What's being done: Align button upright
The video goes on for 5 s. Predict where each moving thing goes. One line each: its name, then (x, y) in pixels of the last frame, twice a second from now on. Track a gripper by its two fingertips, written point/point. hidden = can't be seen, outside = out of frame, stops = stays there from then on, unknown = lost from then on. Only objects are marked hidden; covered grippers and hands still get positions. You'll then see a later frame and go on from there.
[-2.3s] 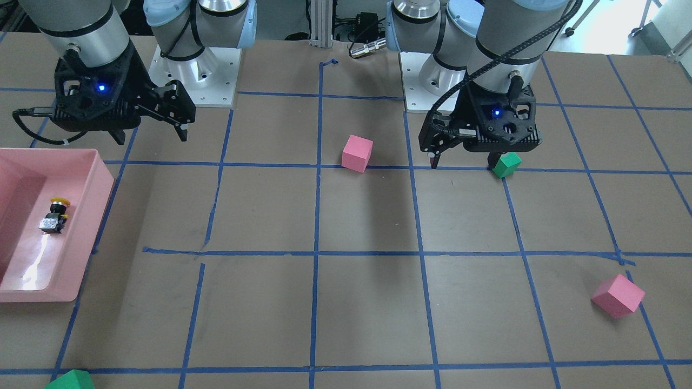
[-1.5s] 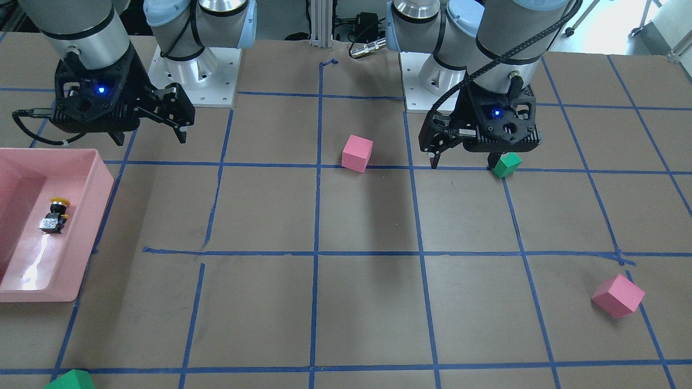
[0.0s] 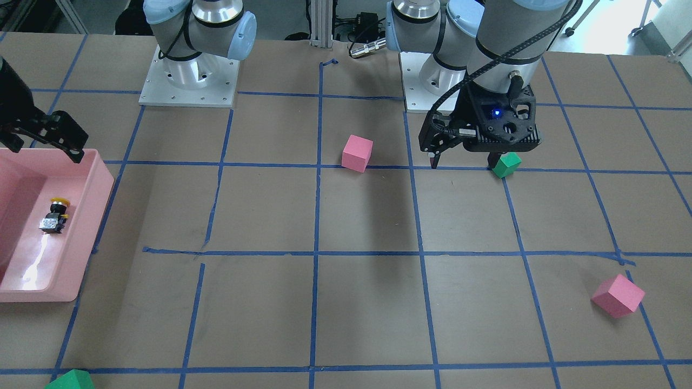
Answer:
black push button with yellow cap: (55, 215) (55, 215) (55, 215) (55, 215) (55, 215) (55, 215) (55, 215) (51, 215) (29, 211) (47, 213) (80, 216)
robot's right gripper: (77, 158)/(21, 148) (28, 179)/outside (36, 205)/outside (44, 211)/outside (50, 214)/(6, 209) (61, 219)/(22, 216) (70, 220)/(29, 220) (60, 222)/(41, 222) (44, 220)/(25, 219) (6, 215)/outside (72, 220)/(50, 220)

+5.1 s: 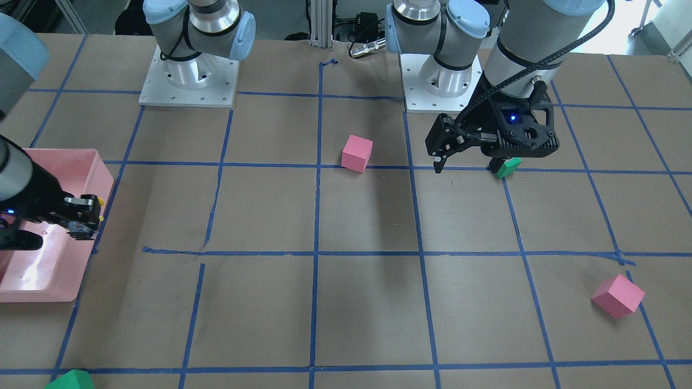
black push button with yellow cap: (86, 217) (225, 253) (294, 275) hidden hidden hidden hidden (323, 284) stops
robot's left gripper: (490, 169)/(439, 170) (490, 169)/(439, 170) (490, 169)/(439, 170) (491, 169)/(439, 170) (491, 170)/(440, 170) (492, 170)/(441, 170) (491, 170)/(440, 170) (491, 170)/(440, 170) (491, 170)/(440, 171) (482, 179)/(433, 181) (442, 208)/(396, 210)
robot's right gripper: (100, 225)/(78, 225) (237, 258)/(217, 257) (301, 272)/(283, 270) (324, 281)/(307, 279) (329, 280)/(312, 280) (331, 286)/(314, 288) (337, 276)/(302, 282) (317, 241)/(273, 251) (246, 191)/(196, 197) (197, 176)/(143, 182) (159, 166)/(98, 167)

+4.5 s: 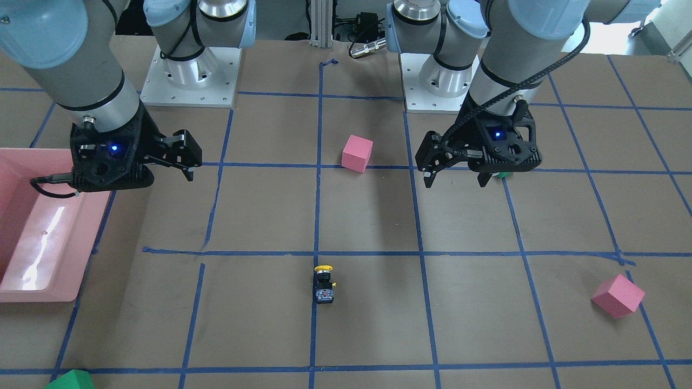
black push button with yellow cap: (323, 284) (323, 284) (323, 284) (323, 284) (323, 284) (323, 284) (323, 284) (323, 284) (323, 284) (324, 275) (325, 262)
robot's left gripper: (479, 182)/(430, 183) (438, 210)/(392, 212) (400, 218)/(356, 221) (370, 221)/(331, 226) (358, 239)/(323, 243) (345, 260)/(311, 262) (342, 267)/(308, 268) (338, 272)/(309, 273) (332, 275)/(315, 275) (329, 277)/(310, 277) (333, 266)/(314, 265)
robot's right gripper: (191, 176)/(136, 181) (160, 164)/(100, 165) (191, 139)/(136, 145) (193, 133)/(138, 139) (192, 133)/(137, 139) (193, 134)/(138, 140) (194, 132)/(139, 139) (183, 136)/(126, 140) stops

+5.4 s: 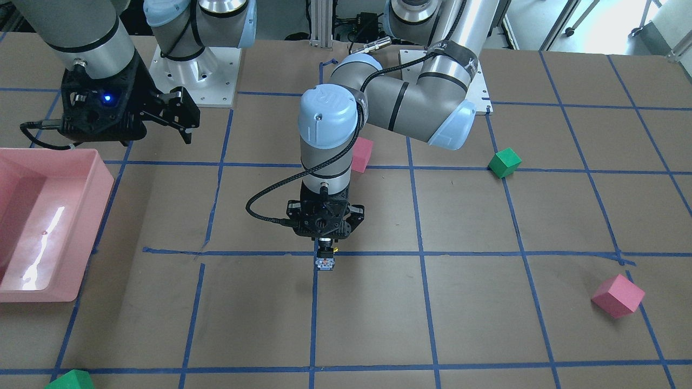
black push button with yellow cap: (325, 253) (318, 245) (310, 237) (309, 239) stops
robot's left gripper: (335, 240)/(316, 239) (322, 216)/(304, 219) (313, 220)/(298, 229) (318, 230)/(305, 241) (314, 231)/(301, 242) (316, 230)/(303, 240) (327, 225)/(300, 243) (358, 221)/(324, 239) (411, 194)/(367, 200) (461, 164)/(410, 159) (509, 177)/(455, 173)

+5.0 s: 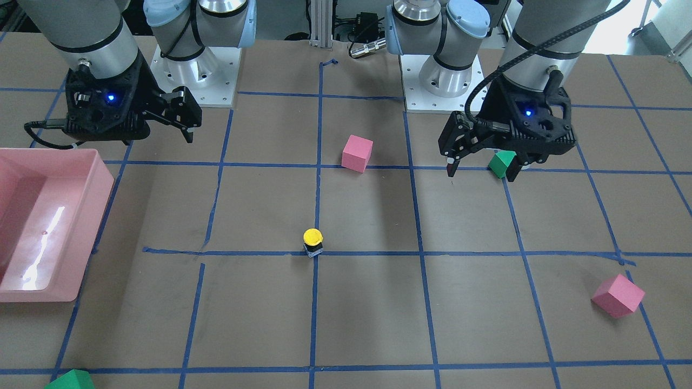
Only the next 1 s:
robot's left gripper: (506, 177)/(451, 173) (522, 159)/(466, 158) (498, 160)/(443, 158)

